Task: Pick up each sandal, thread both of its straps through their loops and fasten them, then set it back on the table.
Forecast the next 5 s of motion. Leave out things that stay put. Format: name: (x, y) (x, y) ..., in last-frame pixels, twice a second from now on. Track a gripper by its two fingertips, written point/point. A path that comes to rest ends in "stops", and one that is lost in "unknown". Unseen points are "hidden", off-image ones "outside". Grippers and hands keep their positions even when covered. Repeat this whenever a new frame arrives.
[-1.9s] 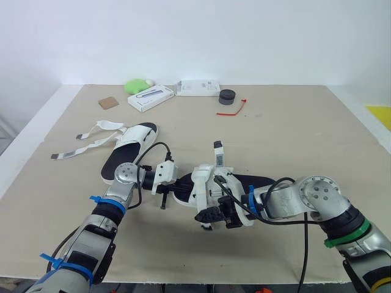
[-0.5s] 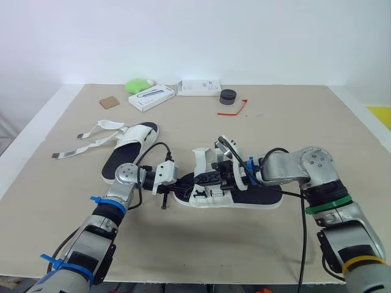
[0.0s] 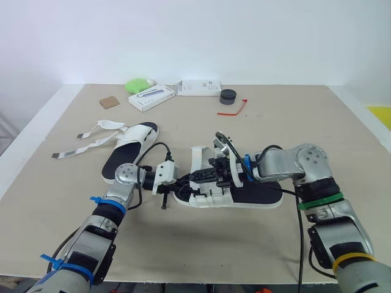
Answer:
right gripper: (188, 177)/(191, 179) (191, 177)/(193, 179) (194, 177)/(195, 179) (193, 178)/(195, 180) (193, 183)/(195, 186) (192, 190)/(194, 192) (191, 196)/(194, 198) (191, 196)/(194, 198) (187, 175)/(190, 178) (195, 180)/(197, 183) (196, 195)/(201, 194)

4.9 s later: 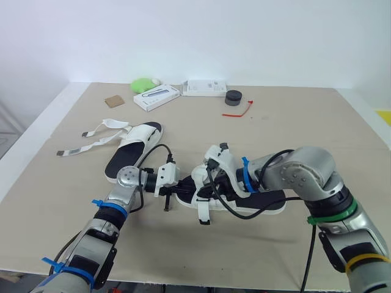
right gripper: (197, 194)/(199, 196) (195, 198)/(206, 186) (223, 209)/(224, 198) (203, 227)/(213, 219) (195, 216)/(198, 217) (192, 203)/(194, 204) (193, 171)/(195, 173) (201, 167)/(203, 170) (195, 164)/(197, 167) (198, 167)/(200, 169) (198, 159)/(204, 165)

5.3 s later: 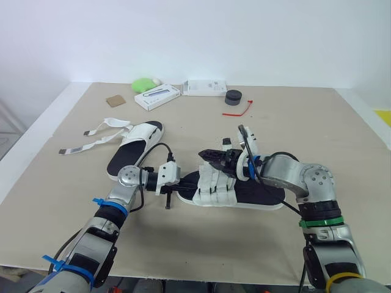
white and black sandal: (230, 188) (230, 188) (230, 188) (232, 191) (227, 187) (230, 188) (260, 176) (301, 156) (301, 153) (297, 154) (292, 155)
white and black sandal: (133, 148) (133, 148) (131, 147) (128, 142) (122, 142) (125, 141) (123, 141) (122, 141) (124, 141) stops
left gripper: (201, 187)/(201, 189) (200, 188)/(200, 190) (200, 189)/(200, 190) (199, 192)/(199, 194) (169, 194)/(169, 197) (161, 197)/(160, 199) (168, 188)/(167, 191) (176, 171)/(175, 173) (183, 148)/(183, 150) (163, 143)/(165, 145) (143, 138)/(146, 141)
right gripper: (198, 153)/(206, 162) (214, 115)/(222, 126) (244, 192)/(249, 178) (243, 219)/(247, 198) (228, 214)/(236, 193) (222, 205)/(233, 192) (247, 179)/(257, 173) (280, 146)/(294, 142) (268, 141)/(294, 132) (250, 152)/(269, 139) (232, 164)/(244, 146)

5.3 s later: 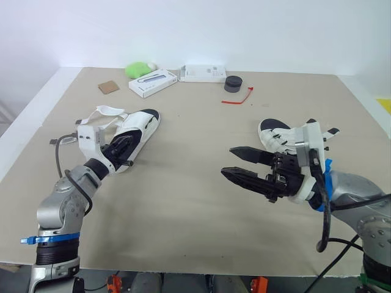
white and black sandal: (127, 140) (127, 140) (129, 139) (134, 134) (161, 145) (187, 176) (194, 173) (194, 172) (192, 172) (187, 172) (187, 173)
left gripper: (131, 136)/(134, 138) (126, 136)/(152, 148) (141, 122)/(164, 133) (149, 124)/(155, 127) (176, 145)/(179, 148) (196, 187)/(198, 192) (208, 182)/(209, 186) (209, 182)/(210, 186) (206, 183)/(207, 187) (202, 181)/(203, 185) (202, 183)/(203, 186)
right gripper: (221, 170)/(229, 150) (221, 170)/(231, 150) (222, 168)/(233, 149) (222, 167)/(234, 149) (227, 171)/(237, 154) (235, 182)/(240, 171) (229, 181)/(230, 178) (223, 180)/(224, 177) (216, 179)/(216, 176) (210, 178)/(210, 175) (210, 179)/(210, 176)

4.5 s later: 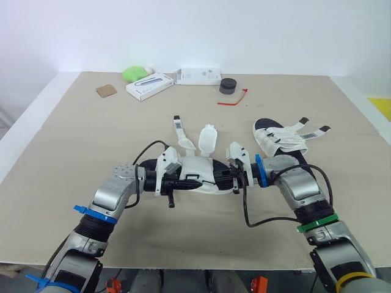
white and black sandal: (285, 154) (285, 156) (284, 156) (282, 156) (279, 155) (277, 155) stops
white and black sandal: (187, 172) (187, 173) (187, 174) (185, 174) (183, 175) (180, 175) stops
left gripper: (202, 181)/(203, 185) (202, 183)/(203, 186) (202, 184)/(206, 189) (198, 180)/(203, 185) (189, 165)/(190, 170) (179, 150)/(178, 154) (175, 138)/(169, 145) (181, 131)/(168, 144) (185, 129)/(173, 141) (180, 131)/(176, 136) (187, 114)/(186, 117)
right gripper: (210, 178)/(210, 175) (210, 179)/(210, 176) (208, 180)/(208, 177) (207, 181)/(207, 178) (204, 182)/(204, 178) (202, 182)/(202, 179) (200, 183)/(200, 179) stops

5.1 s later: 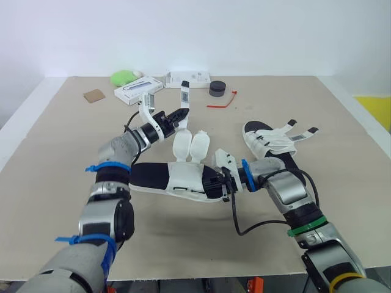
white and black sandal: (179, 177) (177, 182) (175, 184) (175, 185) (174, 186) (174, 185) (174, 183) stops
left gripper: (189, 109)/(188, 112) (203, 173)/(203, 175) (189, 175)/(181, 212) (185, 213)/(177, 218) (185, 233)/(179, 223) (187, 224)/(185, 223) (183, 193)/(182, 195) (180, 163)/(178, 165) (178, 175)/(177, 176) stops

